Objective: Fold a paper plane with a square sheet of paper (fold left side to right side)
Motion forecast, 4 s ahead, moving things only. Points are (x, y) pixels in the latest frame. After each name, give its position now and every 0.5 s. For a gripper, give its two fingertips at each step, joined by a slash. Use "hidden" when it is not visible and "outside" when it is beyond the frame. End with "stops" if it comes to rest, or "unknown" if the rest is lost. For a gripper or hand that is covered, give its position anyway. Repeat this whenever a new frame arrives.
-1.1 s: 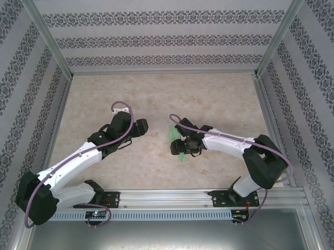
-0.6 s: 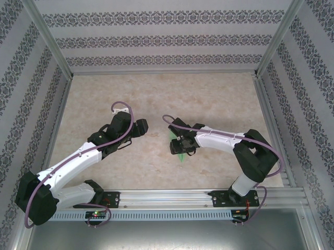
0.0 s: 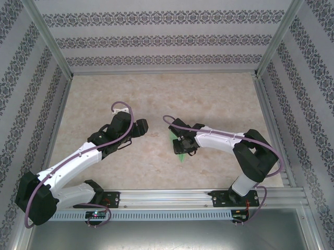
green paper plane: (179, 142) (180, 133) (181, 110) (182, 106) stops
robot's left gripper: (131, 126)/(144, 123) (129, 126)/(145, 123) (132, 122)/(150, 125) (132, 122)/(150, 125) (128, 121)/(146, 123) (104, 115)/(123, 111) (95, 120)/(114, 119) (96, 120)/(115, 120) (98, 117)/(116, 117)
robot's right gripper: (178, 150)/(183, 149) (182, 147)/(183, 147) (181, 113)/(182, 113) (182, 116)/(183, 116) (181, 117)/(188, 117) (202, 112)/(221, 111) (223, 125)/(241, 129) (218, 115)/(235, 116) (216, 114)/(233, 114)

